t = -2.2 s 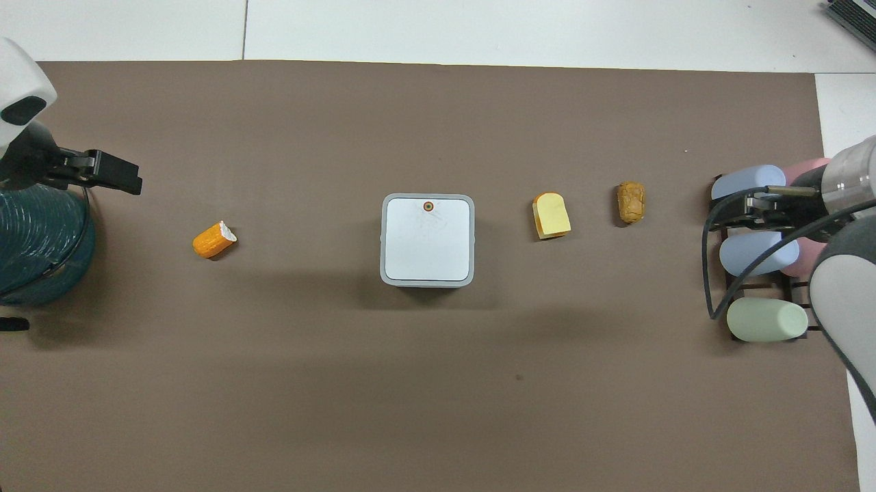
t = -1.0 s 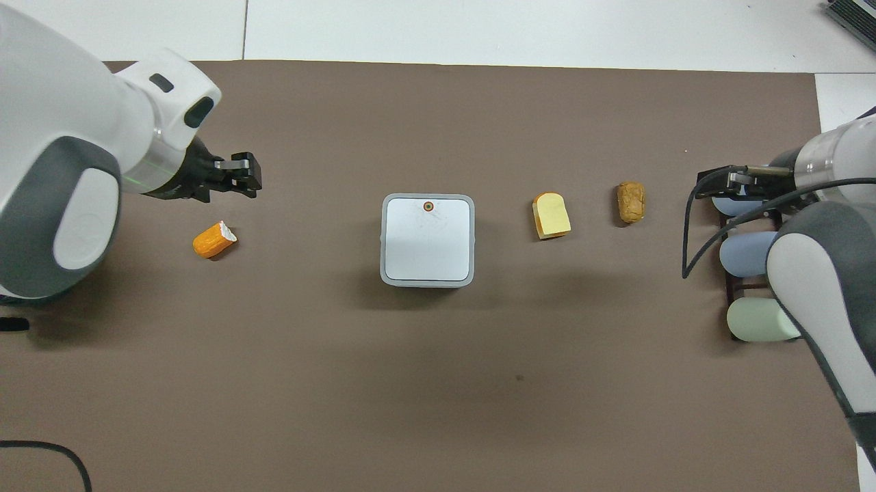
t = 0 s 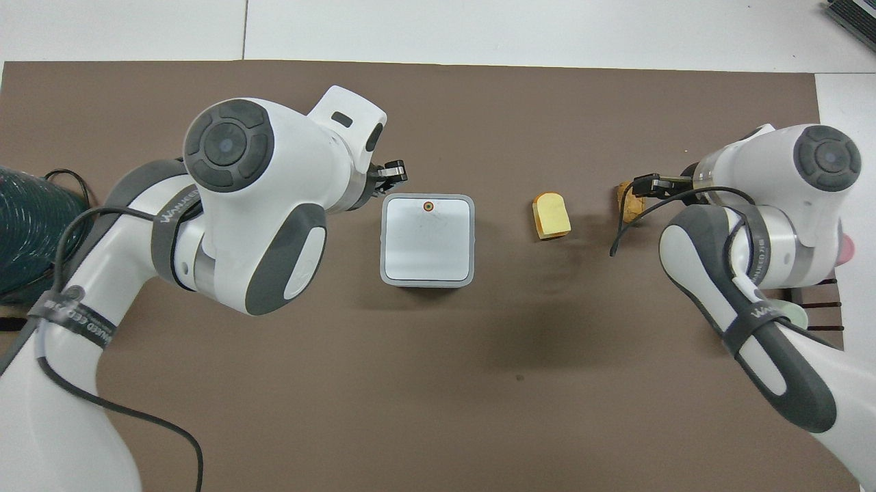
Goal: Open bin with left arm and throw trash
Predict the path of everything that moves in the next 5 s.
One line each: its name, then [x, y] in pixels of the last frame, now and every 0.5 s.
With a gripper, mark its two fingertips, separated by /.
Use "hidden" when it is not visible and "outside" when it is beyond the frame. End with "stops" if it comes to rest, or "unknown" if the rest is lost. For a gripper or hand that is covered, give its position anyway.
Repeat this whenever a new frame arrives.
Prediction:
white bin lid: [427, 239] [427, 239] [427, 239] [427, 253] [427, 269] stops
brown nugget: [631, 202] [633, 200] [650, 175] [616, 169] [575, 165] [465, 186] [438, 220] [433, 244] stops
orange food piece with white end: hidden hidden hidden hidden [215, 241] [215, 241] [215, 241] [215, 241] [215, 241] [216, 239] [241, 227]
robot's left gripper: [379, 187]/[378, 187] [412, 204]/[412, 204] [418, 207]/[417, 207] [375, 210]/[374, 210] [301, 180]/[300, 181] [215, 169]/[194, 168] [213, 207]/[167, 189] [214, 230]/[178, 203] [225, 257]/[196, 228] [223, 255]/[208, 239] [230, 233]/[212, 222]
robot's right gripper: [688, 198]/[639, 192] [654, 208]/[618, 204] [657, 182]/[636, 180] [691, 170]/[666, 168] [579, 174]/[555, 171] [467, 196]/[444, 192] [449, 224]/[410, 214] [485, 203]/[434, 188] [572, 190]/[523, 189] [586, 208]/[538, 216] [569, 217]/[541, 221]

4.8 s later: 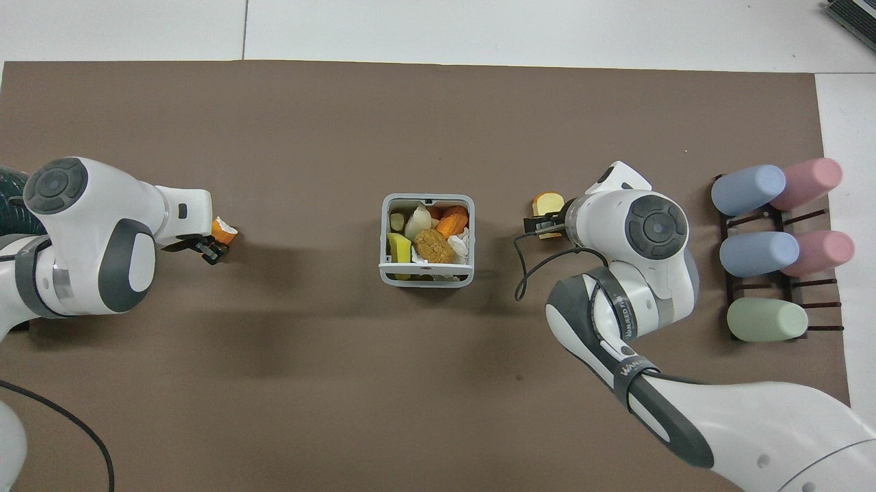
orange food piece with white end: [218, 236] [278, 219] [381, 236] [418, 243] [414, 243] stops
yellow bread piece: [550, 216] [555, 207] [582, 177] [585, 176] [552, 186] [498, 191] [445, 205] [433, 215] stops
robot's left gripper: [222, 247]/[206, 234] [289, 222]/[267, 215] [393, 225]/[369, 229] [430, 236]/[407, 242] [439, 230]/[392, 242] [359, 188]/[309, 207] [223, 159]/[169, 174] [131, 166]/[63, 175] [105, 163]/[30, 172] stops
robot's right gripper: [578, 214]/[535, 221] [559, 212]/[552, 213] [593, 186]/[590, 186] [592, 189]/[589, 189] [556, 195]/[553, 195] [509, 198]/[506, 197] [442, 216]/[439, 215] [437, 232]/[412, 229] [457, 230]/[402, 223] [516, 196]/[461, 181] [661, 188]/[600, 178]

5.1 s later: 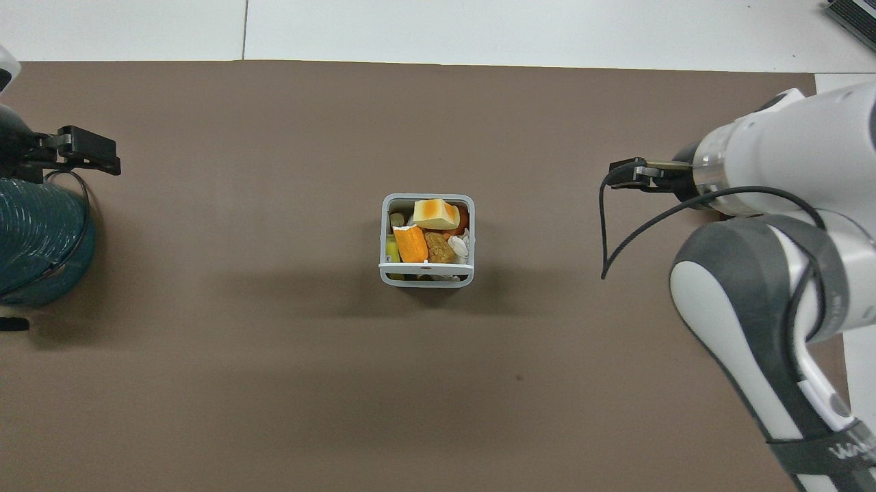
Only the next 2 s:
robot's right gripper: [681, 190]/[620, 182] [756, 210]/[688, 206] [763, 212]/[693, 208] [761, 221]/[692, 217] [759, 223]/[690, 218]

